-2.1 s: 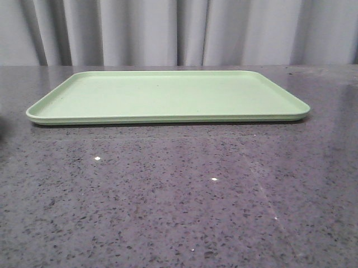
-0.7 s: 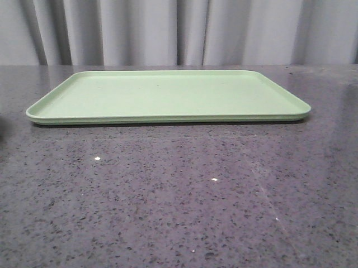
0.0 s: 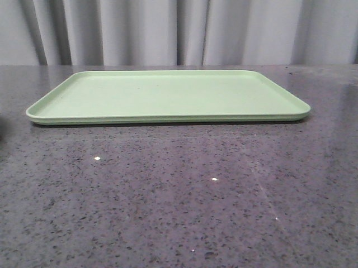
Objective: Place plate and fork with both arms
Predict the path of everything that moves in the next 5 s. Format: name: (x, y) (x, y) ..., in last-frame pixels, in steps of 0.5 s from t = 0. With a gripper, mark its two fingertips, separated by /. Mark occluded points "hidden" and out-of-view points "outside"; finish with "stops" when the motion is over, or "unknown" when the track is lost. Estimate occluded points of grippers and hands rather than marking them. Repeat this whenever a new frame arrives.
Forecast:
pale pink plate: hidden hidden hidden hidden hidden hidden hidden hidden hidden (22, 20) (124, 42)
yellow plastic fork: hidden hidden hidden hidden hidden hidden hidden hidden hidden (31, 17) (153, 41)
robot's left gripper: outside outside outside outside outside outside outside outside outside outside (83, 46)/(84, 45)

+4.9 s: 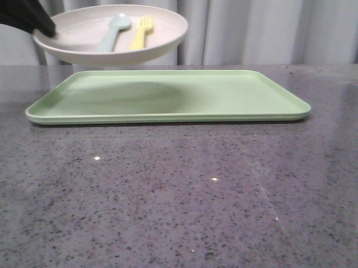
pale pink plate: (110, 35) (163, 67) (162, 85) (164, 90) stops
yellow plastic fork: (141, 33) (187, 68) (184, 84) (186, 88) (186, 88) (186, 88) (186, 88) (186, 88) (186, 84) (187, 78) (230, 50)
light blue spoon: (112, 34) (160, 67) (158, 84) (159, 88) stops
robot's left gripper: (58, 36)/(60, 35) (112, 70)/(113, 69) (112, 85)/(114, 84) (101, 72)/(119, 63) (22, 17)/(43, 6) outside stops
robot's right gripper: outside outside outside outside outside outside (195, 28)/(226, 27) (176, 75)/(205, 72) (178, 93)/(203, 89) (188, 89)/(193, 88) (220, 51)/(226, 51)

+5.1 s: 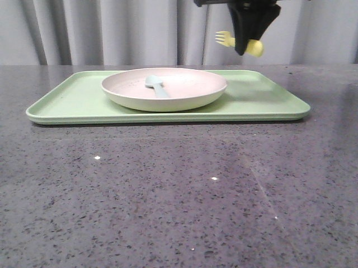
yellow plastic fork: (241, 44) (272, 70) (265, 97) (263, 97) stops
robot's right gripper: (239, 50)/(244, 49) (273, 73)/(279, 73) (263, 84)/(284, 81) (260, 53)/(285, 53) (304, 16)/(331, 19) outside outside stops

